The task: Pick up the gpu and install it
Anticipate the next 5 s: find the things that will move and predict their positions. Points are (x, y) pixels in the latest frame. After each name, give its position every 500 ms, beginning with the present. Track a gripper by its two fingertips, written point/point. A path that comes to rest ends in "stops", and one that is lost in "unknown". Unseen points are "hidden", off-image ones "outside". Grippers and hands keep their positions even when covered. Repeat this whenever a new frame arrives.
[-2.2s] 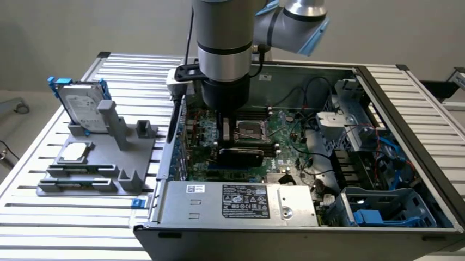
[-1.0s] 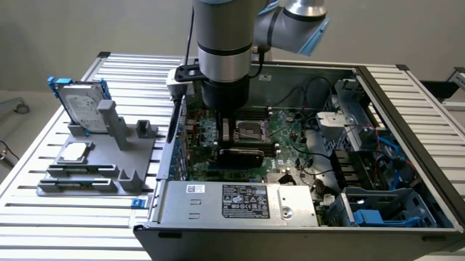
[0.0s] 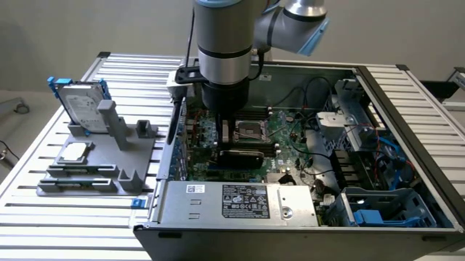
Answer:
gripper: (226, 147)/(226, 147) (225, 145)/(225, 145) (221, 141)/(221, 142) (213, 140)/(213, 140) (206, 139)/(206, 139) (203, 138)/(203, 138) (201, 139)/(201, 139) (200, 141)/(200, 141) (198, 141)/(198, 141) stops

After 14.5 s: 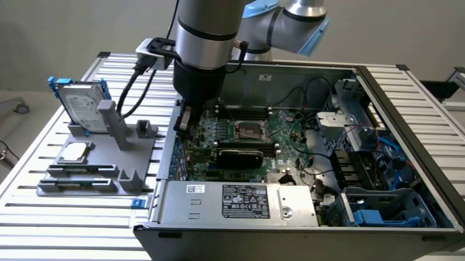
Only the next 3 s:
gripper: (188, 137)/(188, 137) (189, 137)/(188, 137) (190, 137)/(190, 137) (192, 136)/(192, 136) (199, 136)/(199, 136) (208, 136)/(208, 136) (211, 136)/(211, 136)

